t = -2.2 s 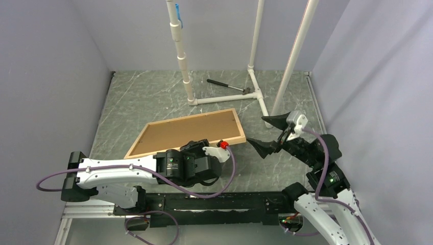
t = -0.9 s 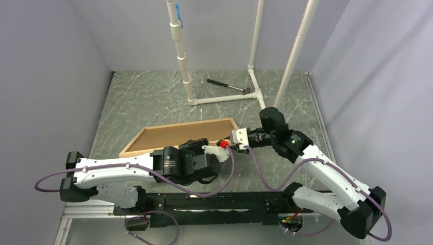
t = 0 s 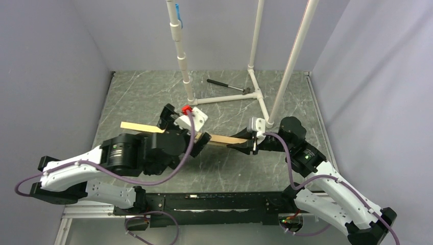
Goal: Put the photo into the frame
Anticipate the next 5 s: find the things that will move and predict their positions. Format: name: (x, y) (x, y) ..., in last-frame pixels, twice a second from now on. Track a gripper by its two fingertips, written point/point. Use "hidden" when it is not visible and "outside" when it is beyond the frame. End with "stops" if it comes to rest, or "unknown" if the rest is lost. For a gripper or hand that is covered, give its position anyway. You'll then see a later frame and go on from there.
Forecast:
wooden picture frame with photo: (184, 135) (182, 143) (185, 141) (184, 140) (184, 144) (186, 148) (187, 150) (187, 150) (186, 150) (190, 146) (199, 140)
robot's left gripper: (180, 115)/(203, 132) (182, 116)/(205, 133) (186, 120)/(208, 133) (179, 126)/(200, 135) (176, 135)/(195, 140) (179, 136)/(198, 137) (180, 128)/(196, 124) (173, 140)/(189, 133) (173, 140)/(188, 133) (172, 141)/(188, 135) (167, 145)/(184, 138)
robot's right gripper: (227, 145)/(227, 139) (221, 144)/(221, 138) (225, 128)/(226, 124) (224, 129)/(226, 127) (223, 137)/(229, 134) (224, 130)/(239, 124) (230, 127)/(246, 129) (226, 151)/(240, 154) (221, 161)/(233, 163) (224, 157)/(230, 158) (244, 139)/(249, 139)

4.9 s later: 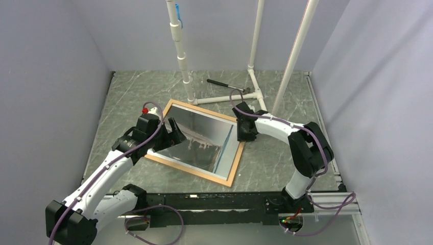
wooden picture frame with photo: (198, 140) (202, 139) (202, 139) (204, 138) (206, 137) stops
robot's left gripper: (168, 144)/(185, 138) (160, 147)/(178, 141) (160, 148)/(178, 142) (156, 149)/(175, 142) (152, 158)/(170, 150) (156, 158)/(173, 150) (160, 160)/(175, 152) (156, 158)/(173, 149) (155, 137)/(170, 133) (136, 131)/(156, 129) (131, 135)/(152, 133)
robot's right gripper: (241, 140)/(246, 140) (244, 140)/(259, 141) (242, 154)/(248, 155) (247, 148)/(249, 148) (247, 141)/(257, 140) (239, 146)/(254, 145) (240, 144)/(254, 144) (240, 134)/(258, 134) (249, 131)/(268, 131) (267, 132)/(287, 134) (287, 132)/(305, 141)

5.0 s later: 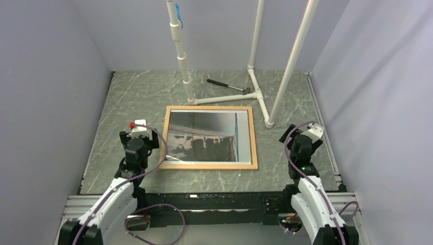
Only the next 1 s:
robot's left gripper: (131, 135)/(152, 133) (131, 126)/(151, 126) (126, 122)/(145, 119)
robot's right gripper: (288, 132)/(306, 142) (290, 125)/(306, 134) (283, 121)/(301, 126)

